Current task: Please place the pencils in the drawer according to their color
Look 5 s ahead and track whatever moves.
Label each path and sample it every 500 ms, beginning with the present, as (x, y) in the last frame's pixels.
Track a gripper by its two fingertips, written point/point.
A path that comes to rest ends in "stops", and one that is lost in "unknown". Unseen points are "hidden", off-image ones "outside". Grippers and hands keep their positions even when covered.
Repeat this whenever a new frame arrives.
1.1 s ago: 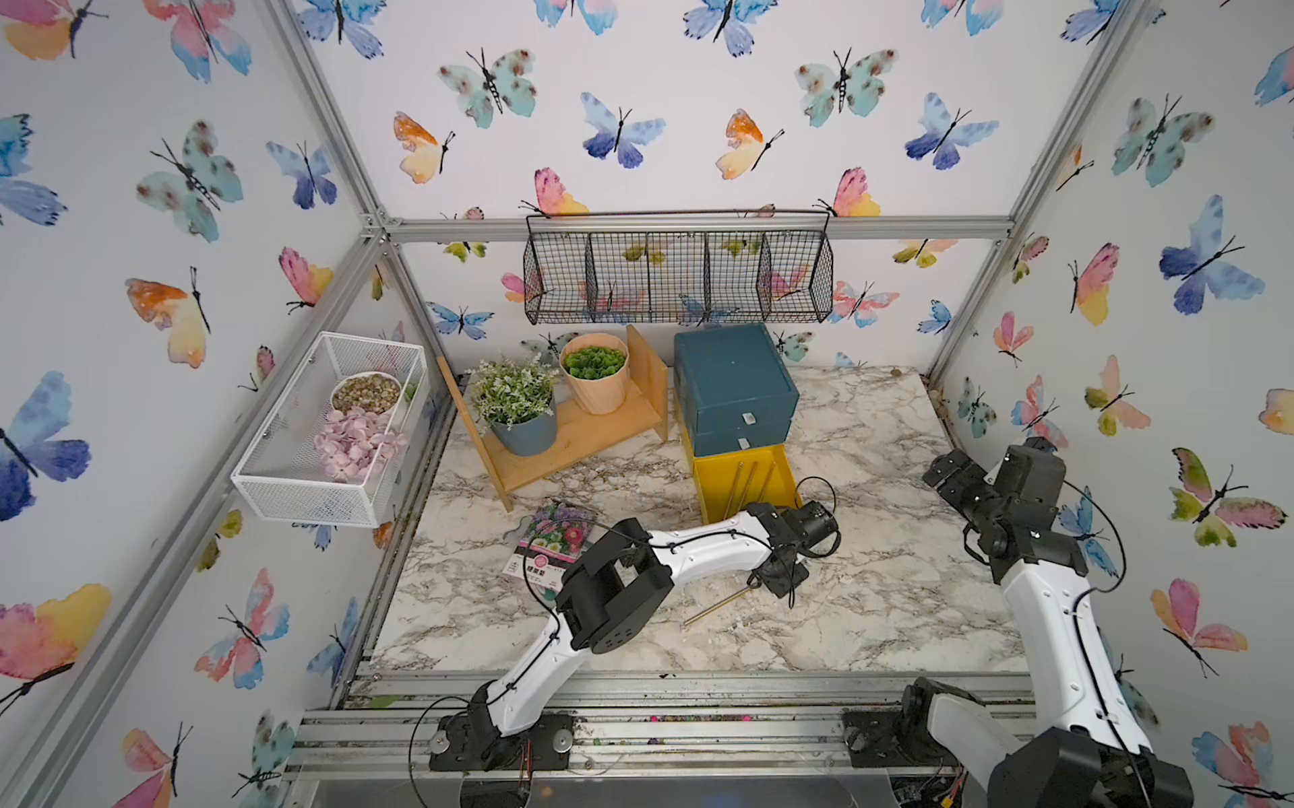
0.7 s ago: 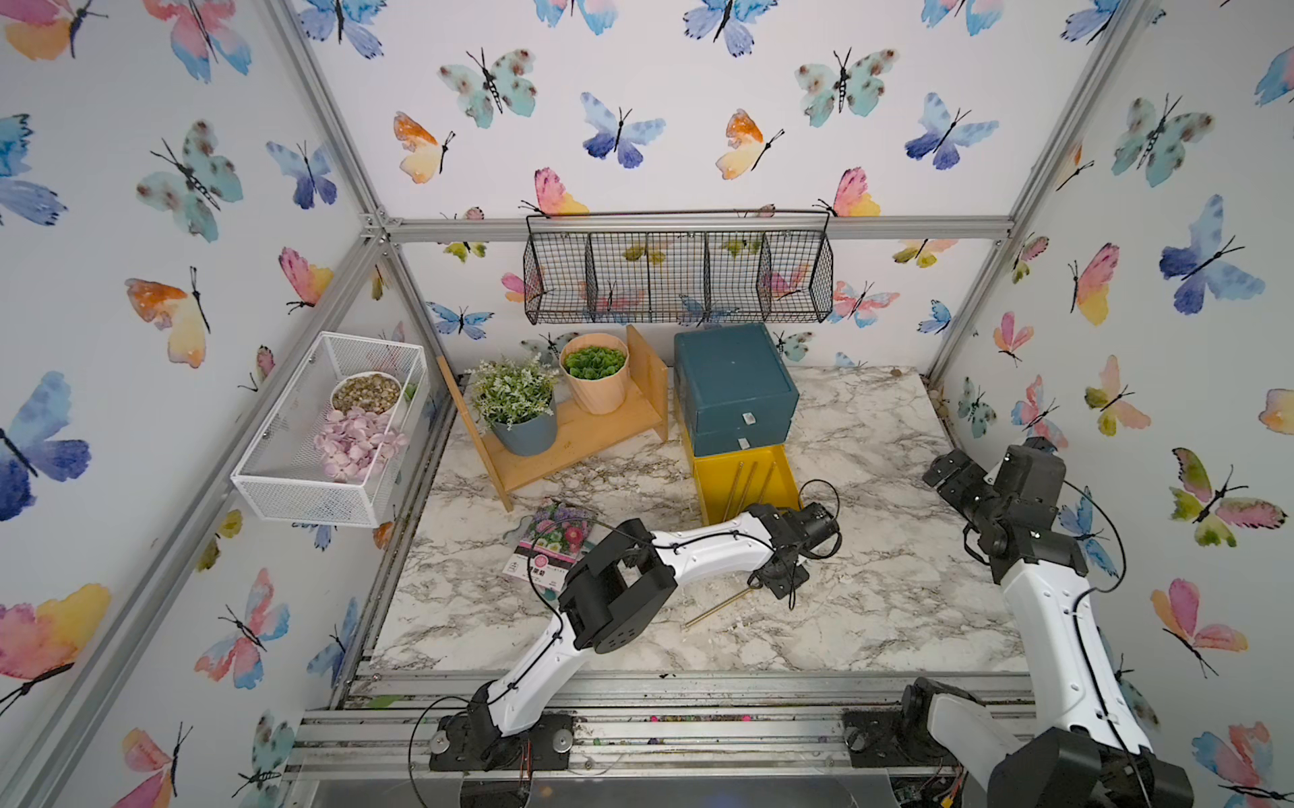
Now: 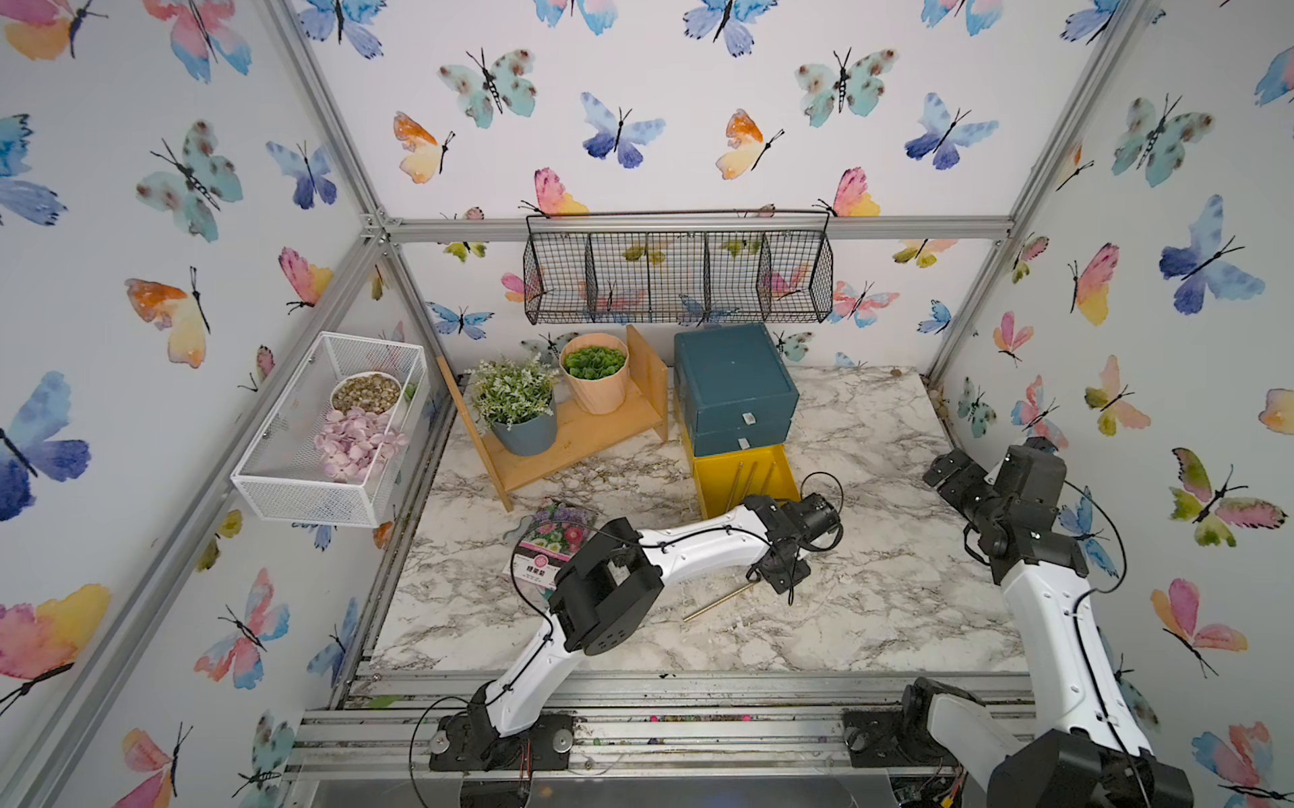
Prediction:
yellow pencil: (720, 600) (739, 544) (755, 500) (760, 492) (759, 496) (759, 498) (760, 499) (755, 492) hidden hidden hidden
yellow drawer: (748, 495) (748, 495) (748, 495) (748, 495) (748, 495) (748, 495) (748, 495) (745, 486) (736, 457) (732, 443) (732, 441)
left gripper: (754, 584)/(748, 576) (775, 531)/(769, 523) (783, 487)/(777, 480) (782, 478)/(776, 472) (780, 488)/(772, 480) (767, 486)/(754, 477) (716, 505)/(697, 497) (661, 532)/(639, 525) (648, 535)/(626, 525) (641, 539)/(617, 529) (603, 523)/(565, 520)
right gripper: (924, 479)/(936, 463) (925, 479)/(937, 463) (925, 480)/(937, 464) (921, 485)/(933, 469) (907, 497)/(916, 481) (856, 527)/(862, 514) (803, 544)/(808, 535) (768, 522)/(774, 514) (755, 485)/(761, 477) (748, 464)/(755, 458) (766, 463)/(771, 449)

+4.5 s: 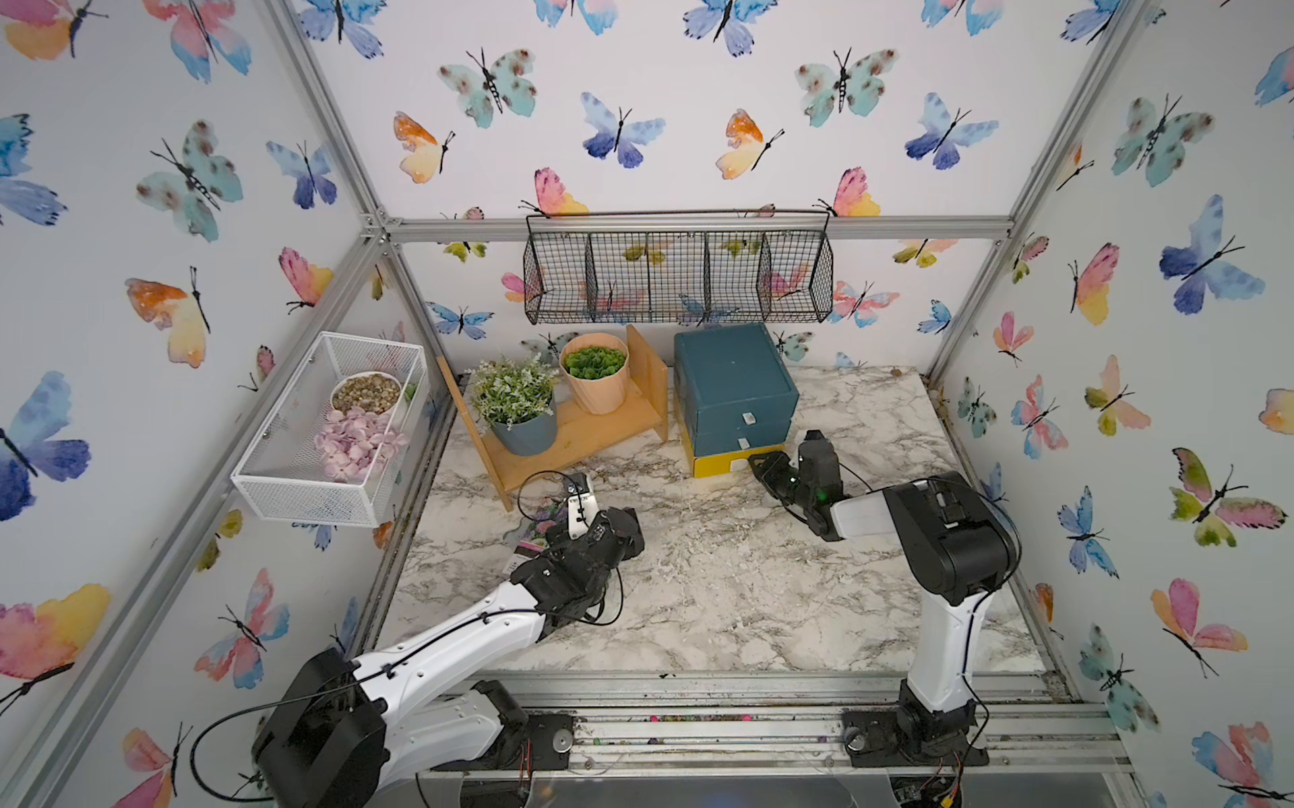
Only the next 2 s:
left gripper: (641, 539)/(617, 529) (600, 522)/(561, 519) (541, 504)/(485, 520) (524, 501)/(465, 518) (540, 493)/(478, 506)
right gripper: (748, 463)/(754, 457) (767, 463)/(772, 449) (801, 471)/(812, 444) (837, 480)/(893, 478) (846, 489)/(908, 493)

